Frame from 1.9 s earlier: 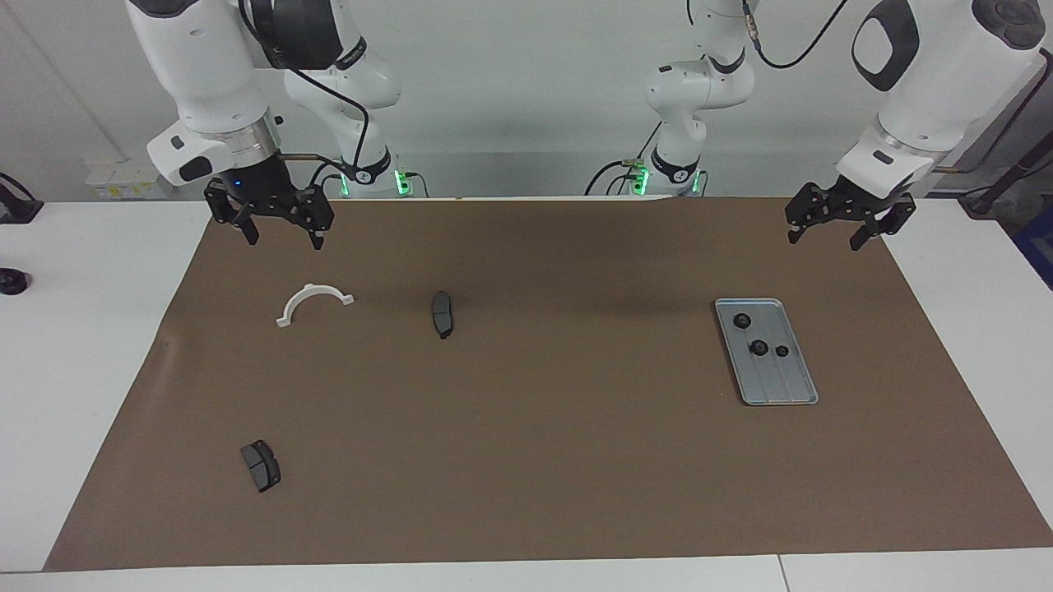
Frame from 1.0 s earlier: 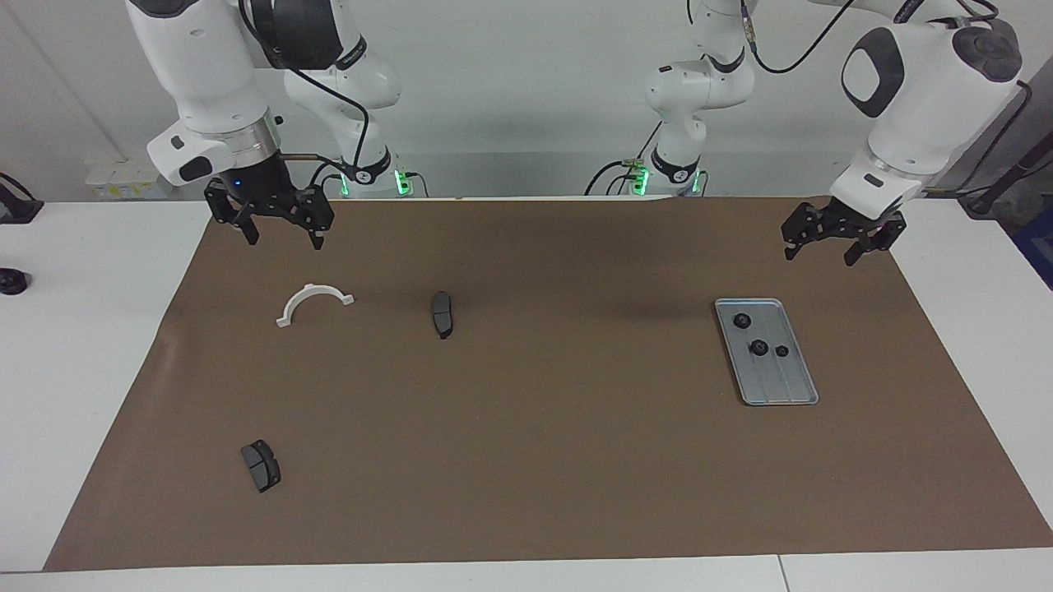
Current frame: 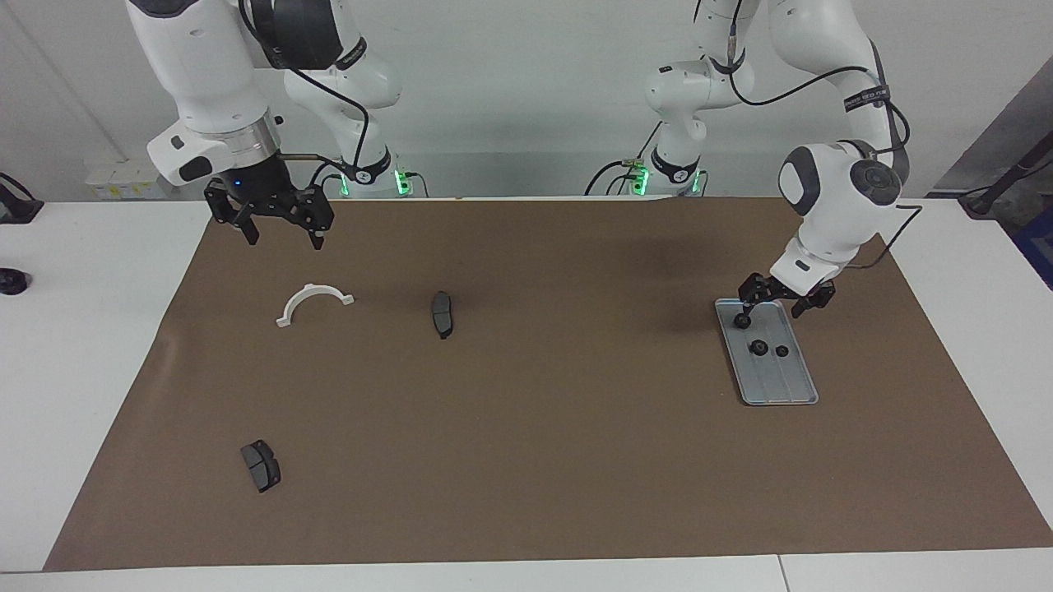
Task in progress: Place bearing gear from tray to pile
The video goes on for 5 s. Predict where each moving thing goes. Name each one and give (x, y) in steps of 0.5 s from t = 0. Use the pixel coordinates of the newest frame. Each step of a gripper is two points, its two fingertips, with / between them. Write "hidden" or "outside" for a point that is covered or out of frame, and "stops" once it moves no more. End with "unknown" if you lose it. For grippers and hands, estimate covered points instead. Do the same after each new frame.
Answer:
black bearing gear: (742, 321) (742, 321) (742, 321) (742, 321) (747, 324) (728, 329) (645, 331) (586, 332) stops
robot's left gripper: (748, 312)/(793, 315) (739, 322)/(775, 325) (736, 325)/(766, 327) (737, 325)/(758, 327) (739, 326)/(754, 327) (730, 337)/(747, 338) (615, 332)/(632, 332) (567, 336)/(598, 337) (611, 354)/(656, 350) (721, 364)/(761, 361) (742, 356)/(771, 355)
robot's right gripper: (255, 240)/(315, 245) (255, 240)/(315, 245) (255, 240)/(315, 245) (255, 240)/(315, 245) (255, 240)/(315, 245) (255, 240)/(315, 245) (255, 240)/(315, 245) (255, 240)/(315, 245) (259, 240)/(319, 244) (367, 255)/(424, 252) (488, 286)/(539, 284)

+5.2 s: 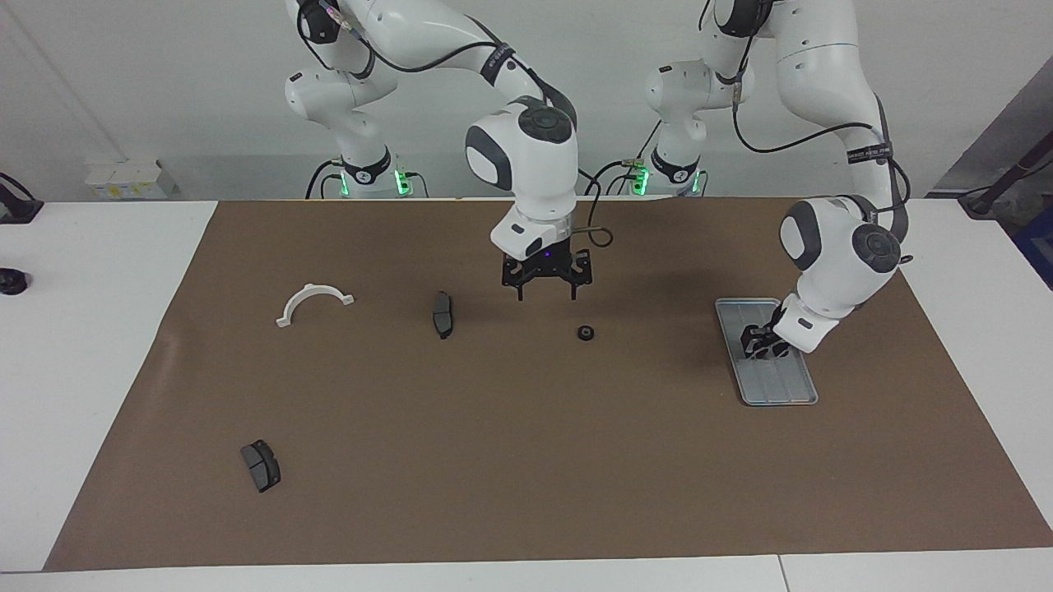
black bearing gear: (586, 332) (586, 332) (586, 332) (584, 332) (583, 332) (559, 348) (465, 380) (372, 379) (307, 371) (295, 375) (295, 375)
black bearing gear: (758, 347) (758, 347) (758, 347) (733, 349) (701, 351) (639, 351) (598, 342) (573, 332) stops
robot's left gripper: (749, 355)/(775, 353) (747, 352)/(773, 350) (748, 351)/(766, 350) (754, 353)/(769, 352) (706, 357)/(722, 356) (634, 355)/(650, 353) (587, 345)/(603, 345) (557, 331)/(587, 333) (608, 354)/(652, 352) (722, 360)/(766, 357) (751, 353)/(790, 347)
robot's right gripper: (521, 298)/(570, 297) (570, 322)/(614, 320) (567, 327)/(608, 324) (568, 333)/(598, 331) (574, 336)/(590, 334) (557, 350)/(573, 350) (455, 381)/(473, 381) (362, 378)/(380, 379) (295, 371)/(313, 371) (275, 372)/(306, 373) (312, 367)/(362, 365)

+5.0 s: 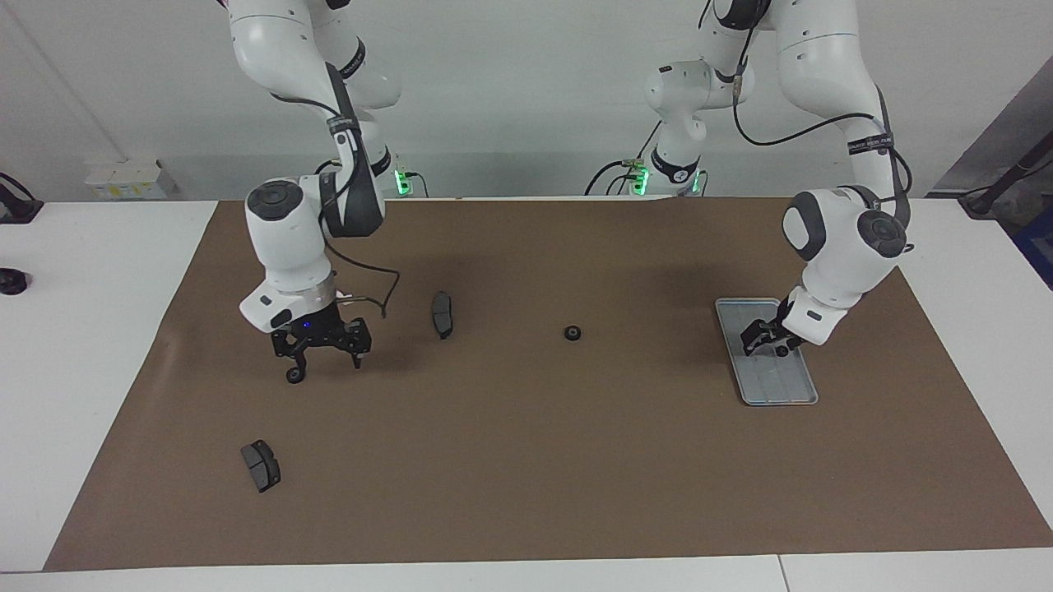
black bearing gear: (573, 332) (573, 332) (573, 332) (573, 332) (573, 332) (573, 333) (570, 338) (528, 353) (439, 351) (399, 350) (393, 350)
small black bearing gear: (782, 350) (782, 350) (782, 350) (781, 351) (774, 355) (711, 356) (671, 351) (646, 346) (585, 330) (563, 333) (561, 335)
robot's left gripper: (750, 353)/(789, 347) (762, 352)/(793, 346) (769, 351)/(790, 347) (776, 351)/(786, 349) (772, 355)/(782, 354) (702, 355)/(713, 354) (664, 350)/(674, 348) (641, 345)/(652, 344) (572, 323)/(582, 323) (552, 326)/(589, 325) (623, 342)/(667, 338)
robot's right gripper: (305, 368)/(356, 366) (417, 345)/(466, 342) (506, 328)/(553, 326) (555, 329)/(599, 328) (560, 331)/(592, 331) (563, 332)/(589, 331) (565, 336)/(580, 336) (518, 355)/(534, 356) (428, 349)/(445, 349) (384, 349)/(402, 349) (379, 340)/(424, 340)

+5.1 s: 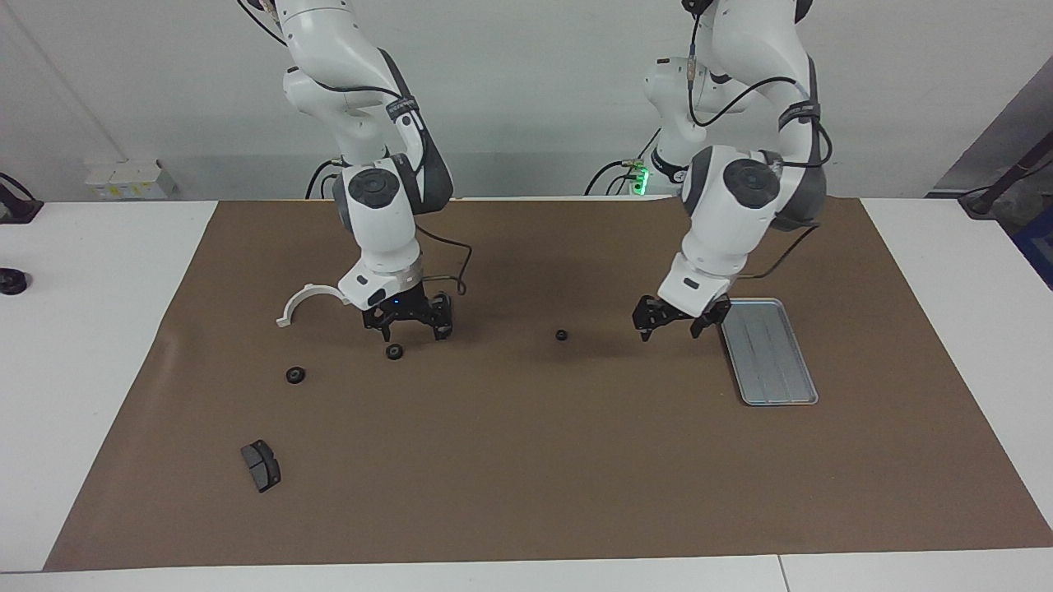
small black bearing gear: (561, 335) (561, 335) (561, 335) (561, 335) (561, 335) (558, 339) (523, 360) (429, 401) (362, 430) stops
robot's left gripper: (646, 338)/(692, 334) (755, 295)/(804, 293) (774, 262)/(825, 260) (774, 263)/(823, 260) (779, 261)/(829, 258) (808, 246)/(863, 243) (814, 250)/(870, 247) (805, 253)/(860, 251) (797, 250)/(852, 249) stops
robot's right gripper: (388, 339)/(435, 338) (453, 327)/(499, 323) (521, 323)/(565, 320) (548, 332)/(580, 330) (549, 338)/(579, 336) (556, 340)/(567, 339) (524, 363)/(536, 363) (417, 404)/(430, 405) (349, 433)/(362, 433) (324, 419)/(371, 422) (291, 341)/(347, 347)

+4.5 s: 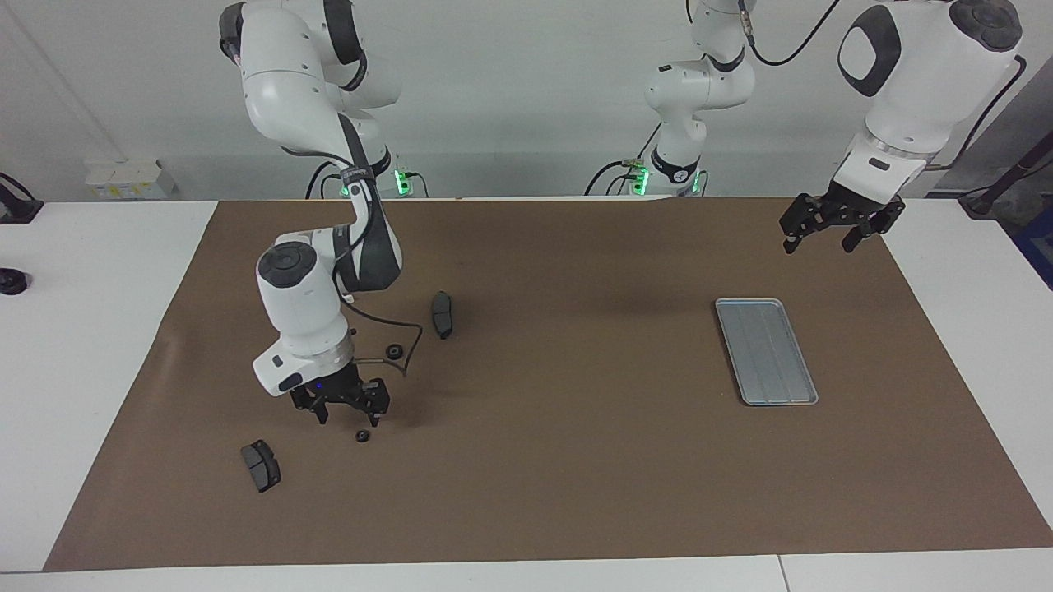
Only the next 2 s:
robot's right gripper: (326, 421)/(371, 424) (292, 345)/(348, 350) (270, 265)/(328, 271) (251, 224)/(311, 230) (257, 223)/(316, 229)

